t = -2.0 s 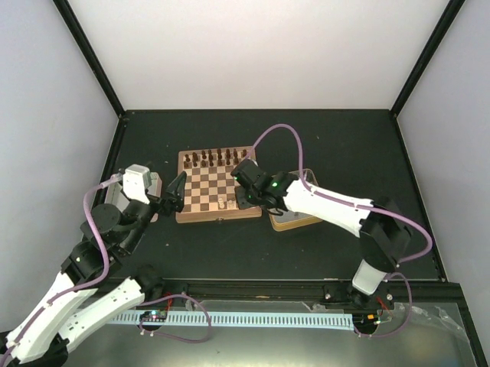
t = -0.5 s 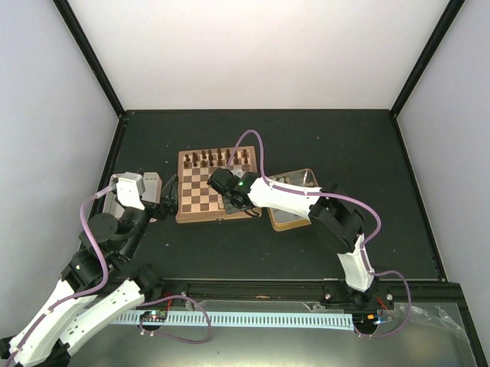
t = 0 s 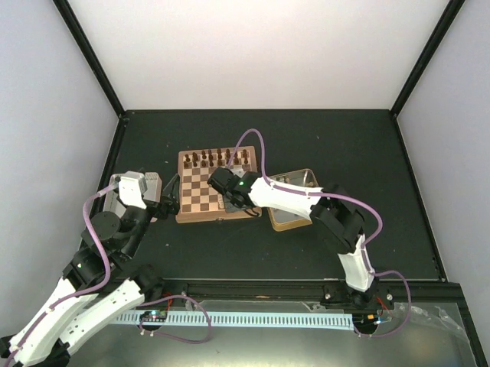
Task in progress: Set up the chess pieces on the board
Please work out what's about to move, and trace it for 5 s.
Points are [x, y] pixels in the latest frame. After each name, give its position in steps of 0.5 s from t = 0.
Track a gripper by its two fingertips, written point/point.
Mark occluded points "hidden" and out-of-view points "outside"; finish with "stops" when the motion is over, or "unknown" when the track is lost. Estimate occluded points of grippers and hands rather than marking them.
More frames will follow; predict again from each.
robot's left gripper: [144, 169]/[178, 175] [150, 168]/[184, 176] [155, 168]/[188, 176] [159, 171]/[191, 180] [166, 177]/[195, 186] [183, 186]/[209, 193] [193, 182]/[219, 188] [196, 179]/[223, 186] [221, 180]/[243, 190] [254, 182]/[269, 186] [271, 176]/[275, 160]
robot's right gripper: [236, 201]/[242, 200] [263, 180]/[273, 181] [276, 185]/[284, 188] [289, 188]/[297, 192] [283, 180]/[297, 185] [281, 197]/[291, 200] [279, 202]/[287, 203] [283, 201]/[285, 201] [287, 177]/[289, 178] [290, 166]/[292, 167] [285, 161]/[286, 161]

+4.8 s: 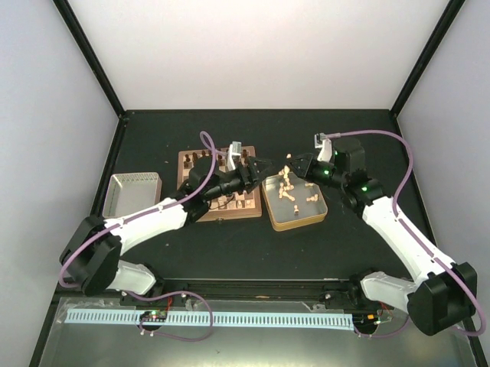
light wooden chess pawn: [285, 171] [282, 167] [279, 166] [277, 166] [278, 166] [279, 167] [279, 166] [270, 167] hidden hidden hidden
light wooden chess pawn: [287, 169] [285, 165] [284, 165] [284, 167] [285, 167] [286, 167] [286, 167] [291, 167] [298, 172] [298, 176] [297, 178]
robot's left gripper: [267, 174]/[275, 163] [279, 176]/[280, 157] [283, 169]/[281, 155] [282, 165]/[281, 157] [282, 166]/[281, 157] [281, 166]/[280, 159] [280, 164]/[280, 161] [271, 164]/[271, 162] [210, 181]/[213, 180] [186, 201]/[189, 200] [183, 197]/[186, 197]
robot's right gripper: [286, 161]/[288, 162] [283, 155]/[285, 156] [283, 156]/[284, 157] [284, 159]/[285, 160] [286, 157]/[287, 158] [287, 158]/[288, 159] [287, 157]/[288, 158] [292, 157]/[294, 158] [300, 162]/[302, 163] [299, 167]/[301, 168] [298, 169]/[300, 169]

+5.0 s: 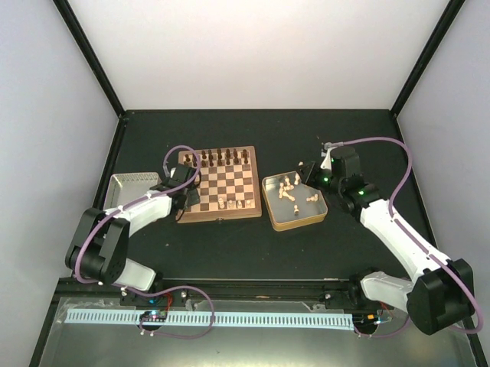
light wooden chess pawn: [297, 178] [296, 177] [290, 178] [286, 182] [288, 181] [287, 177] [286, 179] hidden hidden hidden [247, 196]
robot's left gripper: [184, 197]/[186, 196] [174, 198]/[190, 193] [198, 175]/[215, 171] [257, 176]/[270, 182] [279, 173]/[287, 178] [281, 181]/[287, 184] [283, 177]/[285, 178] [270, 183]/[272, 184] [252, 173]/[255, 174] [247, 191]/[249, 192] [247, 196]/[250, 197]
robot's right gripper: [298, 169]/[300, 170] [298, 168]/[300, 168] [289, 162]/[290, 164] [288, 177]/[288, 179] [290, 175]/[290, 177] [290, 171]/[290, 173] [290, 171]/[290, 173] [305, 171]/[306, 173] [315, 179]/[317, 180] stops

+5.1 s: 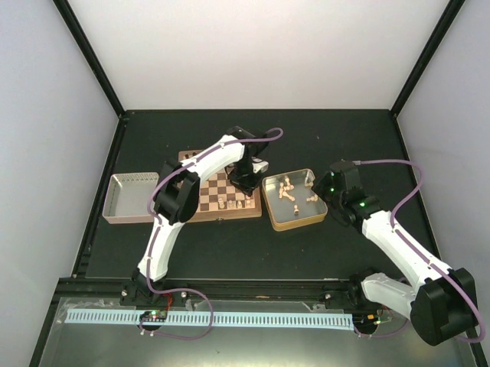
light wooden chess bishop: [289, 184] [289, 184] [289, 184] [289, 184] [287, 179] [279, 164] [271, 164] hidden hidden hidden hidden
robot's left gripper: [248, 195]/[250, 196] [247, 195]/[252, 197] [248, 193]/[252, 195] [248, 189]/[256, 192] [242, 164]/[257, 169] [243, 166]/[258, 170] [242, 165]/[255, 170] [253, 178]/[262, 182] [258, 185]/[262, 186] [258, 185]/[260, 186] [219, 178]/[223, 179]
robot's right gripper: [316, 181]/[317, 182] [315, 181]/[317, 182] [315, 181]/[317, 183] [313, 181]/[315, 182] [291, 179]/[292, 181] [277, 164]/[279, 164] [268, 171]/[269, 169] [260, 185]/[261, 182] [259, 189]/[260, 187] [258, 194]/[260, 185] [266, 182]/[272, 172]

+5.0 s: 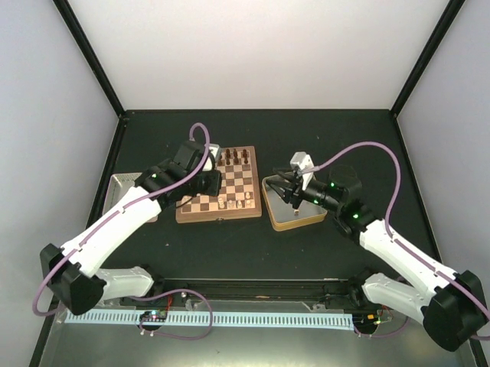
robot's left gripper: [217, 179]/[220, 180] [196, 211]/[199, 211] [200, 209]/[203, 209] [194, 208]/[197, 208] [201, 205]/[204, 205] [199, 206]/[207, 206] [188, 192]/[205, 190] [167, 177]/[195, 181] [174, 177]/[200, 184] stops
robot's right gripper: [267, 181]/[273, 171] [283, 163]/[295, 159] [282, 166]/[294, 164] [283, 166]/[295, 164] [282, 167]/[294, 164] [280, 168]/[293, 165] [281, 168]/[296, 166] [283, 176]/[310, 172] [281, 184]/[303, 179] [283, 190]/[293, 188] [285, 198]/[292, 196]

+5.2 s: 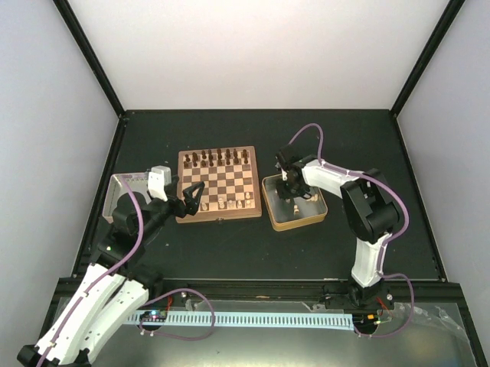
light wooden chess piece: hidden hidden [279, 192] [265, 185] [251, 192] hidden hidden [245, 161] [242, 158] [236, 157] [235, 166]
robot's left gripper: [178, 177]/[203, 183] [178, 177]/[203, 183] [202, 180]/[222, 187] [232, 190]/[245, 189] [242, 188]/[251, 186] [248, 194]/[249, 194] [244, 180]/[245, 180] [238, 156]/[239, 156] [235, 154]/[236, 154] [234, 155]/[234, 154] [184, 171]/[200, 164]
robot's right gripper: [283, 195]/[291, 193] [285, 194]/[287, 194] [285, 186]/[287, 186] [265, 191]/[267, 191] [250, 197]/[251, 195] [248, 200]/[250, 198] [253, 185]/[261, 178] [250, 162]/[250, 165] [248, 158]/[247, 161] [244, 159]/[243, 160] [237, 162]/[239, 163]

